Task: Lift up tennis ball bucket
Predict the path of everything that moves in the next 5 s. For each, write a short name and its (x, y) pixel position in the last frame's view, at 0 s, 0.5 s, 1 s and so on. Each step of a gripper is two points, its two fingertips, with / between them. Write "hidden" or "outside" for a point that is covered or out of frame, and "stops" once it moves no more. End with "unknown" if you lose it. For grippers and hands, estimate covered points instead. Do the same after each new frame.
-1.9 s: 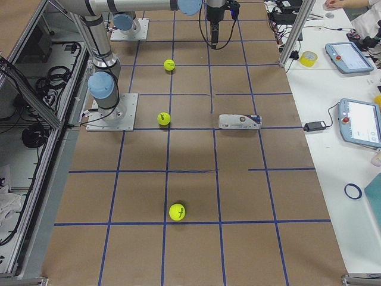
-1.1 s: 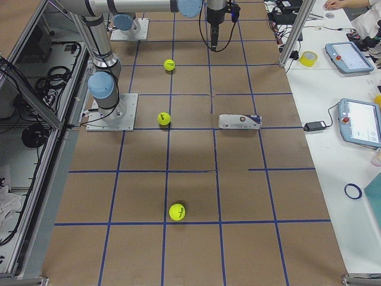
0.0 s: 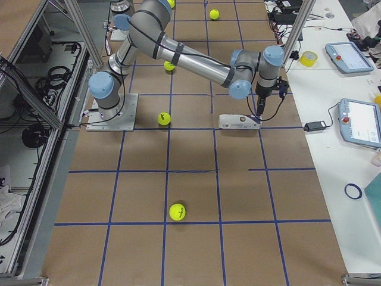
white tennis ball can: (240, 122) (240, 122) (240, 122) (240, 122) (240, 121) (242, 116) (238, 97) (232, 74) (228, 66) (224, 61) (221, 58)
robot's right gripper: (260, 102)/(258, 115) (257, 113)/(256, 126) (255, 117)/(255, 130) (256, 117)/(257, 131) (257, 119)/(258, 131) (259, 115)/(261, 126) (255, 88)/(259, 98) (241, 61)/(251, 66) (227, 46)/(238, 45) (217, 49)/(228, 46) (213, 49)/(225, 45)

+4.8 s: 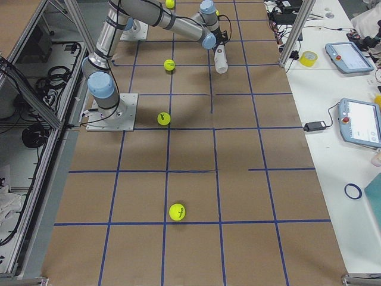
white tennis ball can: (221, 58) (222, 58) (222, 58) (222, 58) (222, 58) (222, 58) (222, 58) (222, 58) (222, 58) (225, 53) (228, 49)
robot's left gripper: outside outside outside outside/(211, 1) (218, 10)/(221, 15) (222, 19)/(225, 22) (223, 30)/(226, 33) (221, 38)/(224, 40) (219, 45)/(222, 47) (218, 49)/(221, 50) (226, 43)/(228, 43)
robot's right gripper: (214, 49)/(224, 46) (214, 46)/(226, 42) (225, 41)/(239, 41) (226, 37)/(240, 43) (217, 32)/(223, 43) (208, 32)/(210, 42) (205, 31)/(207, 42) (205, 31)/(207, 42) (206, 30)/(207, 41) (208, 27)/(209, 38) (207, 25)/(208, 36)

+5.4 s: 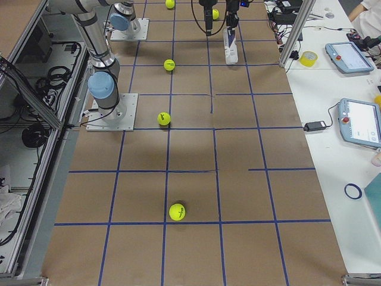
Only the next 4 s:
white tennis ball can: (230, 46) (232, 38) (233, 29) (231, 30) (228, 33) stops
robot's left gripper: (234, 29)/(235, 29) (238, 9)/(238, 9) (238, 17)/(238, 17) (234, 26)/(234, 27) (232, 26)/(232, 30) (233, 11)/(234, 19) outside outside outside

